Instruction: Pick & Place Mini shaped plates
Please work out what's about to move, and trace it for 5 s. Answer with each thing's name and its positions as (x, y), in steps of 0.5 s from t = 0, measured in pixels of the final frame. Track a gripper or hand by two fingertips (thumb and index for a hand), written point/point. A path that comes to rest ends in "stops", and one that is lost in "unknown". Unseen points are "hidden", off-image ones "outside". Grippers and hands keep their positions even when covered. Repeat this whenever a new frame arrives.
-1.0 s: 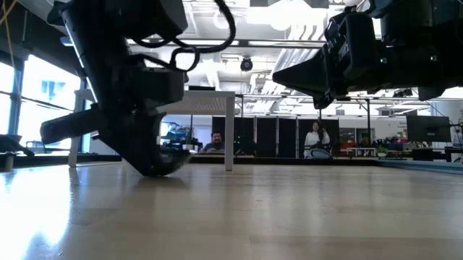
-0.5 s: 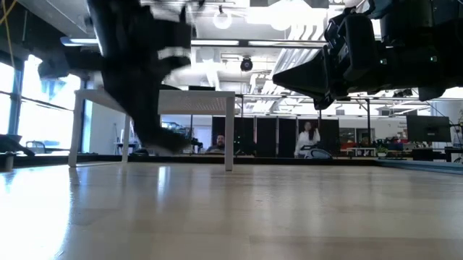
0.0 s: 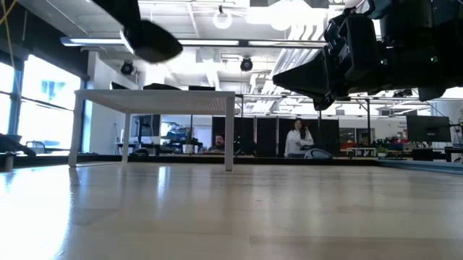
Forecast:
small black plate: (156, 42) (156, 44) (159, 69) (163, 79) (164, 85) (165, 82) (165, 79) hidden hidden hidden hidden
hand of person in white on the left: (287, 156)/(286, 159) (269, 155)/(268, 158) (279, 156)/(279, 159) (310, 144)/(313, 145) (315, 142)/(318, 143) (320, 140)/(324, 141) stops
hand of person in white on the right: (301, 143)/(298, 144) (292, 143)/(289, 143) (301, 144)/(300, 146) (311, 142)/(313, 144) outside outside outside outside outside outside outside
robot's left gripper: (143, 37)/(143, 37) (144, 40)/(144, 40) (149, 65)/(149, 65) (153, 74)/(153, 74) (156, 83)/(155, 83) (158, 78)/(157, 78) (159, 71)/(156, 73) (157, 52)/(150, 57) (173, 53)/(172, 53) (174, 58)/(174, 58) (155, 51)/(155, 51)
robot's right gripper: (274, 79)/(274, 80) (274, 78)/(274, 78) (274, 77)/(274, 77) (273, 78)/(273, 78) (274, 79)/(274, 79) (274, 79)/(274, 79) (274, 79)/(274, 79) (274, 79)/(274, 79) (274, 79)/(274, 79) (286, 75)/(286, 75) (316, 69)/(316, 69)

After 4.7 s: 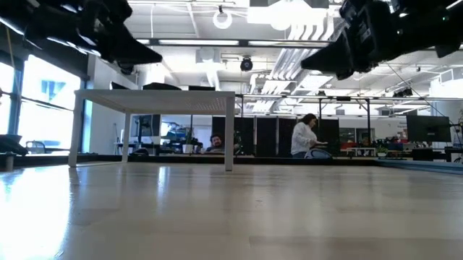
hand of person in white on the left: (322, 142)/(327, 143) (322, 142)/(328, 143) (323, 142)/(327, 143) (322, 142)/(327, 143) (322, 142)/(326, 144) (322, 142)/(326, 144) (323, 142)/(327, 143) (328, 140)/(332, 142) (333, 139)/(337, 140) (333, 139)/(337, 141) outside
hand of person in overalls on the right: outside outside outside outside outside outside outside outside (425, 163)/(430, 167) outside (333, 162)/(336, 167)
robot's left gripper: (163, 57)/(163, 57) (152, 60)/(152, 60) (135, 60)/(135, 60) (122, 59)/(122, 59) (125, 69)/(125, 69) (122, 70)/(122, 70) stops
robot's right gripper: (299, 66)/(299, 66) (328, 75)/(328, 75) (337, 83)/(337, 83) (340, 85)/(340, 85) (341, 88)/(341, 88) (350, 79)/(350, 79) (350, 86)/(350, 86) stops

